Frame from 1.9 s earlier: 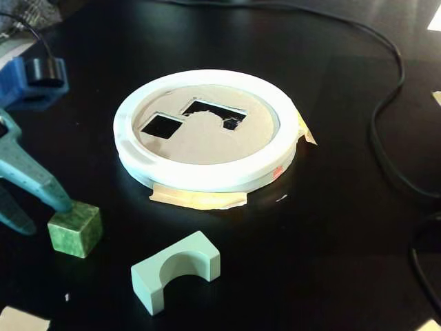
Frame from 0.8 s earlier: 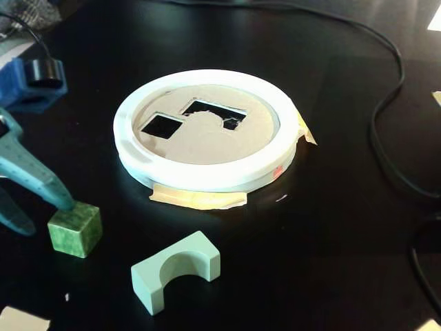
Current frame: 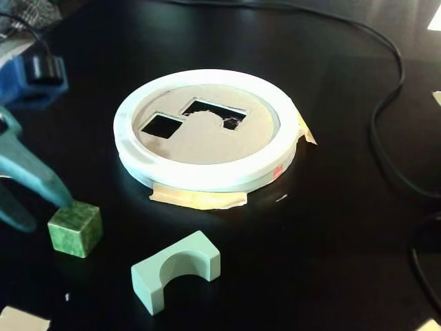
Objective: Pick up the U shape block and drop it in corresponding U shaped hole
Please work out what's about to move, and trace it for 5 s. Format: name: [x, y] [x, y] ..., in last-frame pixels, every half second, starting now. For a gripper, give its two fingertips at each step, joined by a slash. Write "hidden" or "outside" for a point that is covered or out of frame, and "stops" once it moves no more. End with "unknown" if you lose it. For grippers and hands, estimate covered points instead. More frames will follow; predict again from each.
mint green U-shaped block: [176, 270] [176, 270] [176, 270] [176, 270] [176, 270] [164, 255] [156, 172] [170, 79] [230, 58] [226, 77] [212, 90]
gripper: [45, 216]/outside [43, 179]/[24, 200] [96, 189]/[62, 163] [159, 227]/[115, 180] [168, 251]/[128, 206] [169, 252]/[169, 251] [154, 219]/[153, 218] [168, 82]/[167, 81] [239, 52]/[239, 51] [236, 66]/[236, 65] [211, 89]/[211, 89]

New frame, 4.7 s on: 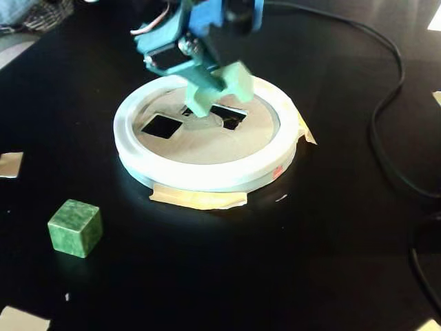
mint green U-shaped block: [219, 88] [207, 92] [207, 95] [212, 106] stops
gripper: [221, 86]/[221, 85] [203, 97]/[203, 97] [200, 103]/[200, 103] [198, 102]/[207, 49] [180, 82]/[188, 28] [211, 25]/outside [200, 20]/outside [208, 42]/outside [212, 65]/outside [215, 76]/[210, 11] [205, 74]/[201, 12]

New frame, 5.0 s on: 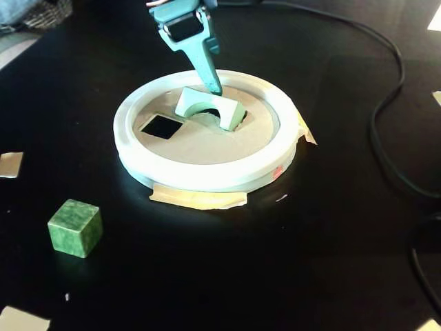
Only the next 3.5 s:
gripper: [205, 74]/[201, 12] [205, 74]/[201, 12] [197, 71]/[195, 9] [216, 68]/[210, 1] [215, 23]/outside [169, 65]/[132, 16] [127, 91]/[42, 84] [34, 109]/[8, 145]

